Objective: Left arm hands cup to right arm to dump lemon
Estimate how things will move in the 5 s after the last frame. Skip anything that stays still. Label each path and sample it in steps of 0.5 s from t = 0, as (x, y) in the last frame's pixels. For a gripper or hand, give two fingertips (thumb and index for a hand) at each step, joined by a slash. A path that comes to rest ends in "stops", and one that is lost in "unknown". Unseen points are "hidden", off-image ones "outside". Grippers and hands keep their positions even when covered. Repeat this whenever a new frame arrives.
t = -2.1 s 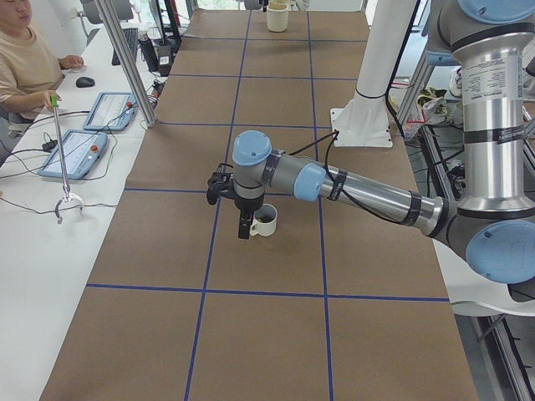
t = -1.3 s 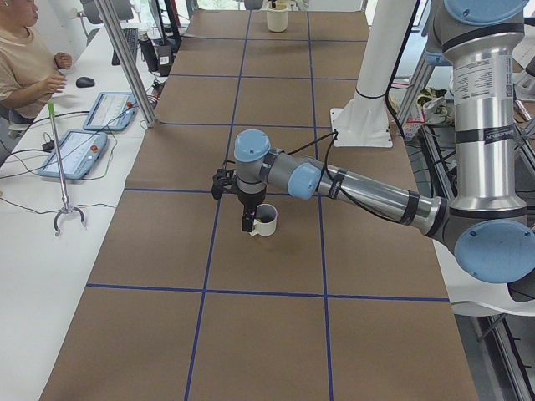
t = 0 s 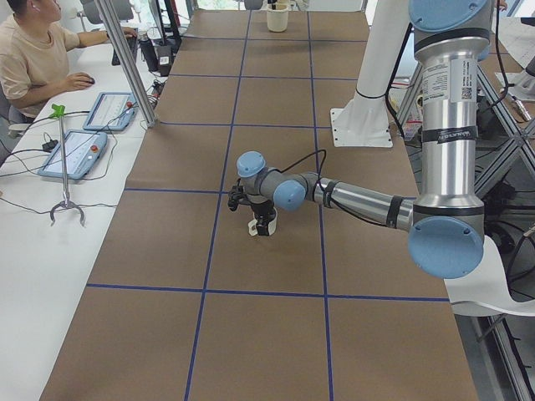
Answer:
white mug: (264, 221) (263, 204) (261, 187) (263, 148) (266, 102) (261, 96) (255, 90) (250, 84) (251, 81) (253, 80) (256, 81)
robot's left gripper: (266, 235)/(270, 214) (266, 229)/(268, 220) (265, 204)/(265, 203) (260, 144)/(260, 143) (271, 104)/(271, 103) (267, 90)/(267, 89) (262, 87)/(262, 87) (257, 85)/(257, 84) (256, 81)/(255, 81) (260, 81)/(259, 81) (263, 82)/(263, 81)
robot's right gripper: (275, 10)/(271, 5) (275, 11)/(271, 5) (275, 11)/(271, 6) (274, 11)/(269, 10) (264, 16)/(259, 14) (260, 33)/(253, 30) (259, 49)/(251, 44) (267, 72)/(259, 66) (274, 82)/(266, 75) (270, 88)/(262, 79) (267, 85)/(259, 76)

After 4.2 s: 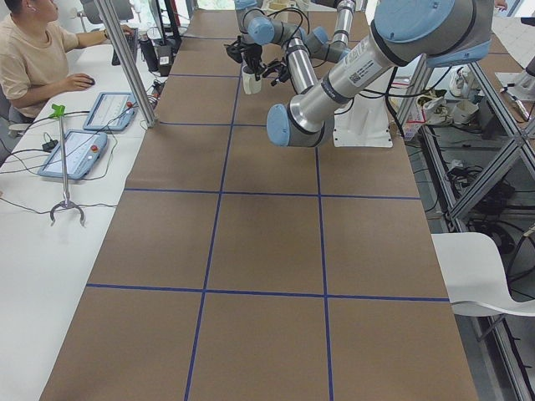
white mug: (252, 80) (254, 81) (257, 81) (259, 80) (260, 79) (261, 78) (262, 76) (262, 68) (262, 62) hidden hidden
hand on the right: (125, 33)/(132, 33) (125, 34)/(132, 33) (125, 34)/(133, 33) (125, 34)/(133, 33) (125, 34)/(133, 33) (125, 34)/(133, 33) (125, 34)/(133, 33) (115, 41)/(124, 39) (108, 47)/(117, 44) (110, 46)/(118, 44) (116, 43)/(124, 40)
robot's left gripper: (258, 81)/(258, 80) (261, 81)/(261, 81) (265, 82)/(264, 81) (266, 81)/(265, 80) (268, 79)/(267, 78) (269, 77)/(268, 77) (271, 76)/(267, 72) (268, 60)/(256, 48) stops
robot's right gripper: (272, 86)/(265, 78) (268, 86)/(261, 78) (267, 85)/(259, 77) (265, 85)/(258, 76) (265, 85)/(257, 76) (264, 85)/(257, 77) (264, 86)/(258, 77) (264, 84)/(258, 75) (266, 62)/(262, 54) (275, 38)/(271, 35) (282, 24)/(279, 25)

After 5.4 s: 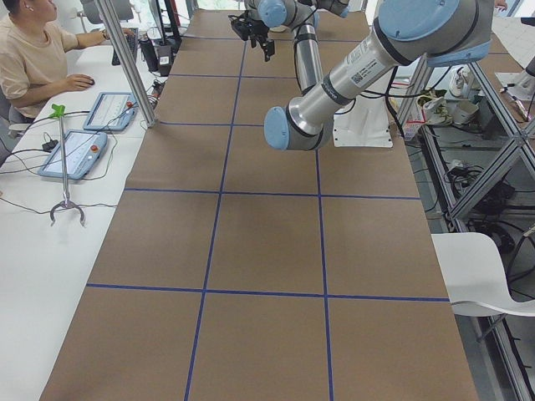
robot's left gripper: (267, 62)/(255, 49) (269, 63)/(258, 50) (270, 62)/(258, 50) (270, 61)/(258, 48) (271, 60)/(259, 47) (271, 59)/(259, 46) (271, 57)/(259, 43) (272, 51)/(260, 38) stops
robot's right gripper: (285, 15)/(283, 18) (286, 6)/(286, 13) (278, 4)/(280, 13) outside/(269, 6) outside/(270, 3) outside/(273, 2) outside outside outside outside outside/(263, 5)

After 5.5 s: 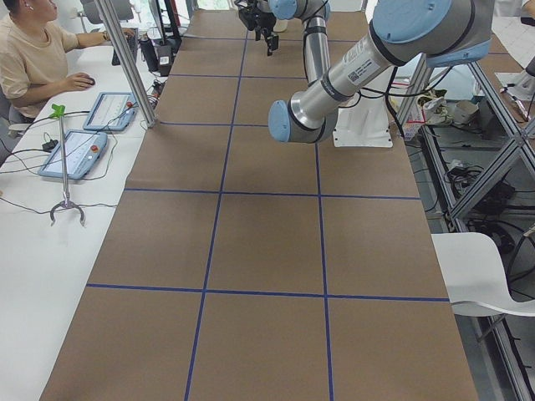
hand on the left: (85, 77)/(95, 81) (85, 77)/(95, 81) (85, 77)/(95, 81) (85, 77)/(95, 81) (85, 76)/(95, 81) (85, 76)/(95, 80) (56, 40)/(57, 42) (45, 34)/(46, 36) (58, 61)/(64, 64) (66, 66)/(74, 70) (75, 71)/(84, 75)
hand on the right: (126, 36)/(135, 35) (126, 36)/(134, 35) (125, 36)/(134, 35) (125, 36)/(134, 35) (125, 36)/(134, 35) (125, 36)/(134, 35) (107, 31)/(113, 29) (84, 42)/(88, 42) (60, 66)/(64, 73) (60, 69)/(64, 75) (60, 72)/(64, 76)
robot's left gripper: (269, 56)/(258, 42) (264, 60)/(254, 47) (258, 61)/(250, 49) (258, 62)/(253, 51) (264, 62)/(259, 53) (266, 61)/(261, 52) (266, 61)/(262, 54) (266, 62)/(263, 56) (265, 60)/(264, 58) stops
robot's right gripper: (237, 6)/(242, 16) (230, 33)/(236, 35) (243, 68)/(247, 62) (254, 77)/(257, 66) (255, 74)/(258, 63) (254, 71)/(257, 62) (254, 71)/(258, 62) (255, 71)/(258, 62) (255, 71)/(258, 63) (258, 73)/(261, 65) (262, 78)/(265, 68)

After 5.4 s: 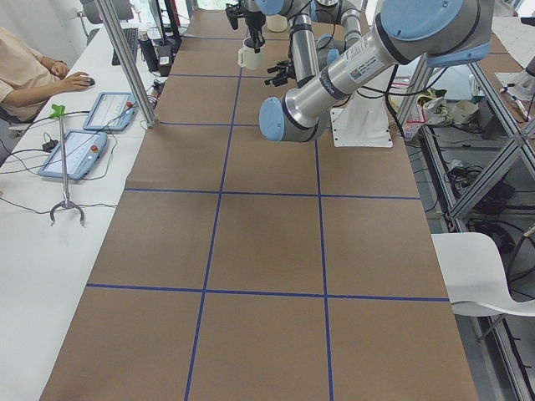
white mug: (251, 53) (250, 79) (246, 119) (241, 160) (237, 202) (239, 214) (242, 217) (243, 220) (244, 223) stops
hand on the right: (60, 74)/(64, 78) (65, 76)/(70, 79) (78, 64)/(84, 65) (92, 50)/(100, 49) (107, 36)/(115, 33) (120, 34)/(129, 33) (114, 43)/(122, 43) (96, 56)/(103, 57) (77, 70)/(84, 72) (69, 76)/(74, 78) (69, 75)/(74, 78)
robot's left gripper: (258, 54)/(257, 53) (257, 80)/(257, 79) (247, 120)/(247, 120) (242, 165)/(242, 164) (237, 211)/(237, 211) (238, 220)/(239, 219) (244, 221)/(245, 216) (236, 220)/(242, 197) (231, 255)/(238, 228) (230, 267)/(237, 239) (230, 266)/(237, 237)
robot's right gripper: (266, 84)/(269, 73) (264, 88)/(265, 75) (262, 81)/(262, 68) (265, 56)/(264, 44) (272, 32)/(270, 23) (276, 27)/(273, 18) (277, 27)/(274, 18) (278, 22)/(276, 13) (280, 12)/(278, 4) (284, 9)/(282, 1) (284, 8)/(282, 1)

